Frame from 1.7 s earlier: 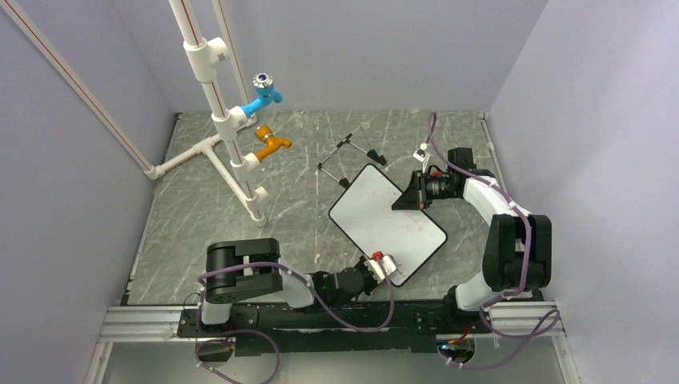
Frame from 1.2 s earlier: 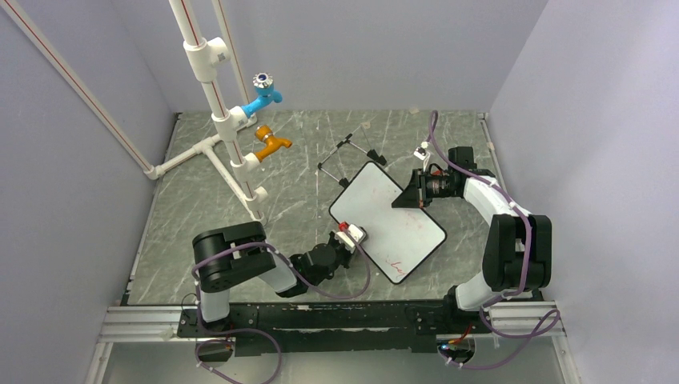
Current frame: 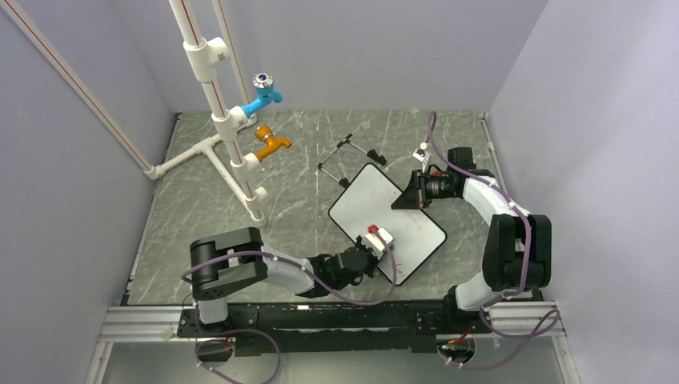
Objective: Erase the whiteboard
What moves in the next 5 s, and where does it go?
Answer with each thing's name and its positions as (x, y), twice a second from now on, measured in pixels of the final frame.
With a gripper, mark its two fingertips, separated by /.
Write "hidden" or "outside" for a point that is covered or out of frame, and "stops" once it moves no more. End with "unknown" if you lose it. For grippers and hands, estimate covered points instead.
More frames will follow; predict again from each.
yellow and black eraser: (381, 245) (389, 255) (389, 264) (394, 273) (384, 244) (397, 259) (401, 261) (385, 238) (387, 251) (392, 266) (404, 274)
robot's left gripper: (384, 250)/(384, 251) (393, 263)/(393, 263) (383, 261)/(383, 261) (390, 275)/(390, 275) (374, 242)/(375, 242) (397, 273)/(398, 273) (398, 262)/(398, 262) (383, 244)/(383, 244) (387, 253)/(387, 253) (388, 274)/(388, 274) (408, 275)/(408, 275)

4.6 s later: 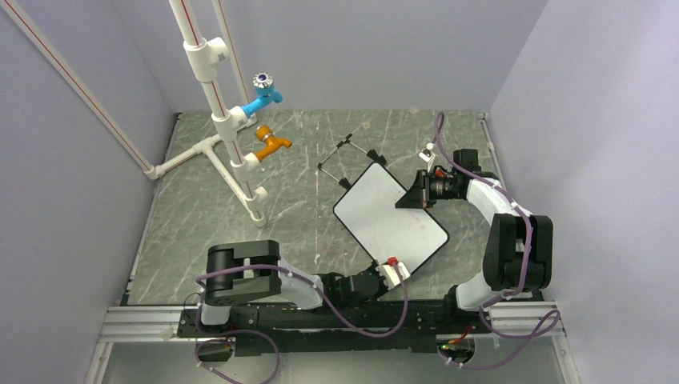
yellow and black eraser: (394, 272) (408, 275) (413, 273) (401, 274) (395, 259) (405, 268) (402, 271) (391, 272) (375, 270) (359, 269) (334, 242)
robot's left gripper: (392, 274)/(392, 274) (412, 273)/(412, 274) (418, 275)/(418, 275) (404, 291)/(404, 292) (394, 261)/(394, 261) (404, 275)/(404, 275) (398, 282)/(399, 282) (390, 281)/(390, 282) (384, 284)/(384, 284) (357, 278)/(357, 278) (333, 247)/(333, 247)

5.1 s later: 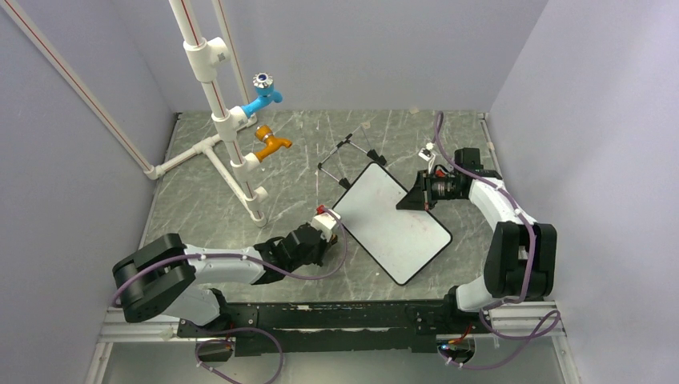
black-framed whiteboard: (392, 223) (402, 211) (401, 216) (400, 224) (403, 229) (397, 242) (396, 246) (395, 247) (392, 237) (370, 187) (363, 150)
yellow and black eraser: (330, 237) (334, 243) (339, 250) (343, 253) (344, 254) hidden hidden hidden hidden (341, 247) (341, 247)
robot's left gripper: (329, 244)/(330, 244) (318, 231)/(339, 245) (319, 239)/(341, 254) (320, 227)/(342, 243) (312, 215)/(332, 237) (317, 232)/(329, 261) (325, 236)/(333, 266) (330, 235)/(337, 263) (347, 245)/(347, 245) (330, 211)/(330, 212) (342, 160)/(342, 161)
robot's right gripper: (396, 205)/(397, 205) (403, 197)/(403, 196) (400, 203)/(400, 203) (394, 215)/(394, 215) (399, 217)/(399, 216) (391, 235)/(391, 234) (391, 236)/(391, 235) (389, 237)/(389, 236) (389, 237)/(388, 230) (427, 171)/(443, 143) (427, 186)/(442, 171)

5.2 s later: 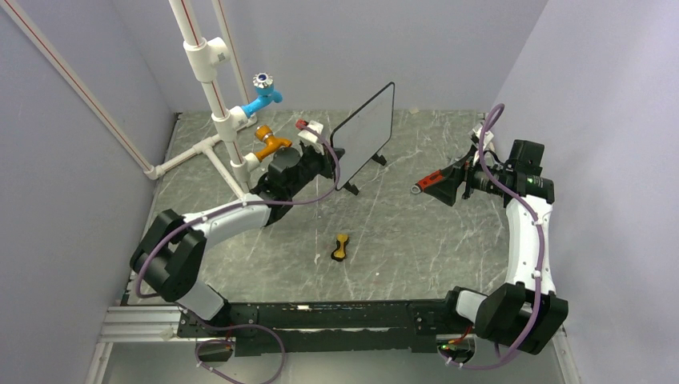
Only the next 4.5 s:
black-framed whiteboard: (363, 136) (358, 134) (358, 138) (355, 143) (350, 146) stops
white pipe with blue and orange taps: (227, 123) (227, 123) (227, 123) (227, 123) (226, 123) (224, 125) (219, 130) stops
robot's left gripper: (342, 149)/(343, 149) (339, 146)/(339, 146) (337, 147)/(338, 147) (334, 154)/(334, 154) (326, 166)/(332, 168) (315, 165)/(335, 172) (315, 180)/(337, 191) (323, 191)/(343, 205) (330, 202)/(347, 227) (269, 198)/(295, 218)
robot's right gripper: (425, 188)/(440, 172) (423, 190)/(437, 175) (421, 191)/(434, 177) (420, 192)/(433, 177) (419, 192)/(432, 177) (419, 192)/(432, 177) (419, 193)/(433, 178) (419, 194)/(433, 179) (428, 199)/(451, 185) (447, 173)/(478, 173)

